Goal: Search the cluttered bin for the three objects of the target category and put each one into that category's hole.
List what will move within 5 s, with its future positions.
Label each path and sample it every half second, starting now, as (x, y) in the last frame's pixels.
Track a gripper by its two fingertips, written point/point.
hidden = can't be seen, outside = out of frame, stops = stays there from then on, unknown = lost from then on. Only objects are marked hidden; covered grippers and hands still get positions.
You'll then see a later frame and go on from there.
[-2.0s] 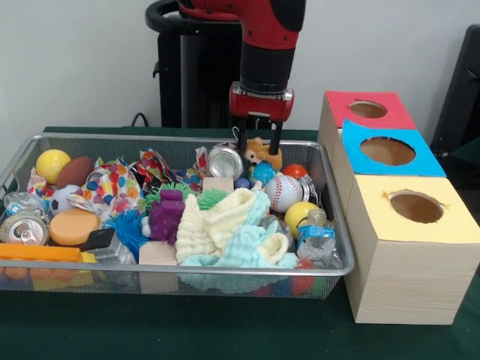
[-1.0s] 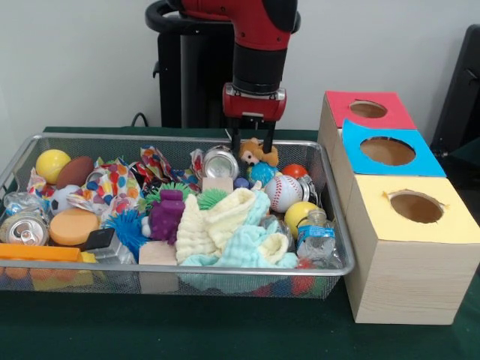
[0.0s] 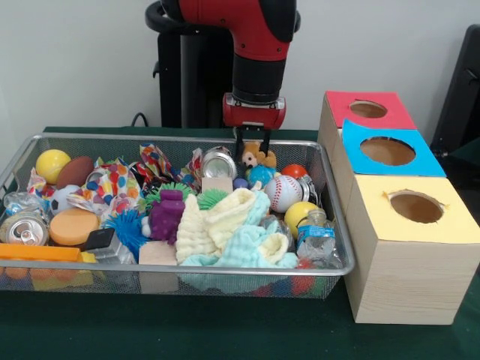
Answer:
small brown plush dog: (258, 156) (258, 157) (258, 156) (259, 145) (275, 113) (314, 77) (346, 62) (355, 74) (357, 86) (359, 92) (360, 97)
gripper: (256, 160)/(236, 159) (249, 160)/(244, 160) (249, 160)/(244, 160) (250, 146)/(244, 146) (266, 114)/(261, 114) (313, 72)/(308, 72) (343, 59)/(338, 59) (347, 77)/(342, 77) (349, 91)/(344, 91) (351, 96)/(345, 96) (352, 101)/(346, 101)

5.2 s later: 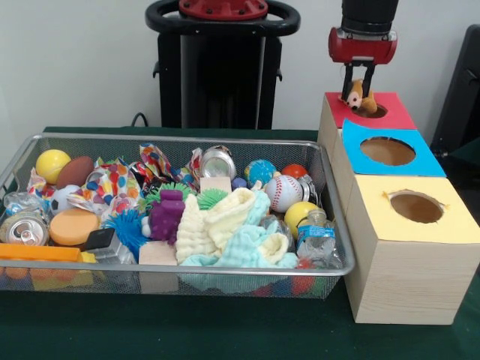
small brown plush dog: (360, 99) (361, 99) (365, 100) (371, 99) (371, 100) stops
gripper: (352, 101)/(346, 101) (352, 101)/(347, 101) (357, 102)/(352, 102) (364, 101)/(359, 101) (362, 103)/(357, 102) (363, 103)/(357, 103) (372, 109)/(349, 108) (372, 111)/(349, 110) (374, 110)/(351, 110) (382, 103)/(359, 102) (386, 103)/(362, 103)

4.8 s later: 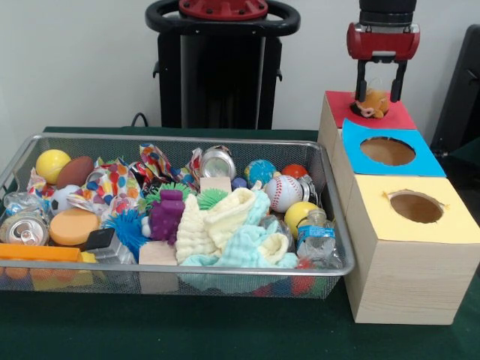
gripper: (384, 102)/(360, 102) (388, 103)/(364, 103) (393, 92)/(369, 92) (396, 84)/(371, 85) (381, 88)/(368, 88) (380, 89)/(380, 89) (372, 93)/(372, 93) (351, 100)/(351, 100) (353, 104)/(353, 104) (358, 111)/(358, 111) (360, 119)/(360, 119)

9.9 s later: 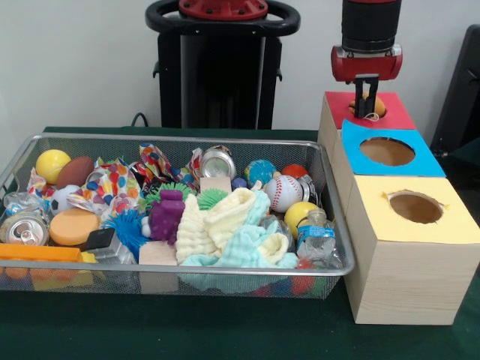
gripper: (358, 118)/(358, 118) (359, 117)/(359, 117) (358, 114)/(358, 114) (355, 112)/(355, 112) (354, 112)/(354, 112) (354, 112)/(354, 112) (360, 103)/(360, 103) (369, 70)/(369, 70) (369, 53)/(369, 53) (359, 61)/(359, 61) (342, 91)/(342, 91)

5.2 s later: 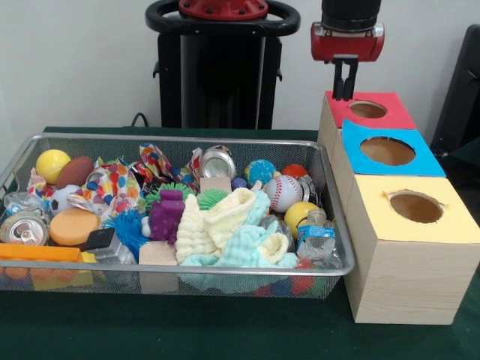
gripper: (336, 102)/(336, 102) (316, 119)/(316, 119) (285, 130)/(285, 130) (254, 142)/(254, 142) (233, 164)/(233, 164) (217, 184)/(217, 184) (198, 197)/(197, 196) (213, 203)/(188, 196) (200, 201)/(175, 194) (175, 200)/(152, 192) (145, 214)/(123, 206)

